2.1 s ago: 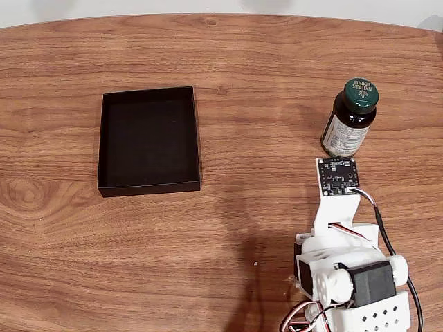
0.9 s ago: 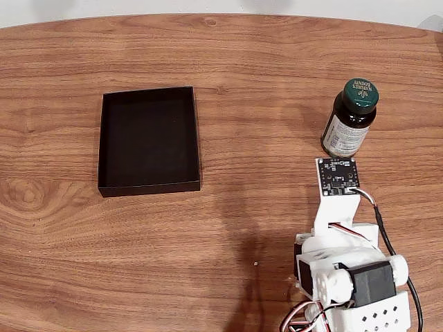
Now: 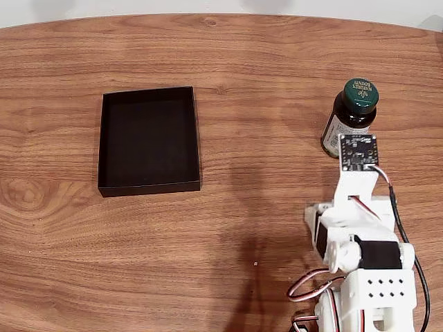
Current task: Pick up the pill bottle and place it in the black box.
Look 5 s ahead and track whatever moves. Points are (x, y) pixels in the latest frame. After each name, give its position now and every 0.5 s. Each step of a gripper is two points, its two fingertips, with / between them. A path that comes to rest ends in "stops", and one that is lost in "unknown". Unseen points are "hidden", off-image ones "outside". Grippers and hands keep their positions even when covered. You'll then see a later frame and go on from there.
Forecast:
pill bottle with green cap: (350, 119) (350, 119) (350, 119) (350, 119) (350, 119) (350, 119) (348, 119) (344, 117) (338, 113) (299, 121) (242, 125)
gripper: (355, 129)/(351, 141) (374, 113)/(368, 135) (397, 97)/(385, 131) (399, 81)/(381, 107) (405, 77)/(388, 101) (408, 65)/(395, 89) (392, 58)/(381, 79) (381, 55)/(374, 71) (374, 59)/(368, 75) (339, 57)/(333, 73) (261, 59)/(253, 73)

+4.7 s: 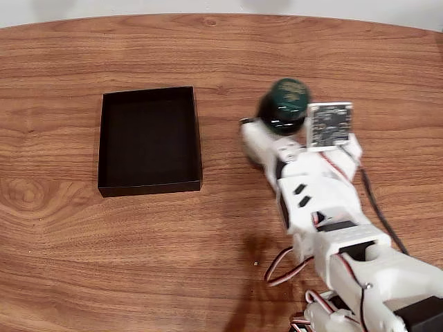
pill bottle with green cap: (277, 122) (219, 126) (180, 124) (156, 118) (140, 115) stops
gripper: (304, 57)/(297, 72) (238, 69)/(230, 83) (191, 63)/(185, 79) (164, 56)/(157, 71) (152, 60)/(147, 75) (146, 63)/(144, 77) (145, 65)/(143, 79) (156, 79)/(154, 97) (190, 59)/(188, 77) (266, 65)/(262, 82) (298, 88)/(295, 103)

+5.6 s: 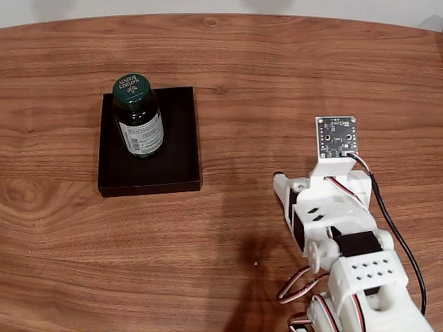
gripper: (317, 98)/(315, 111) (319, 152)/(319, 153) (325, 174)/(325, 174) (326, 173)/(326, 173) (326, 165)/(326, 165) stops

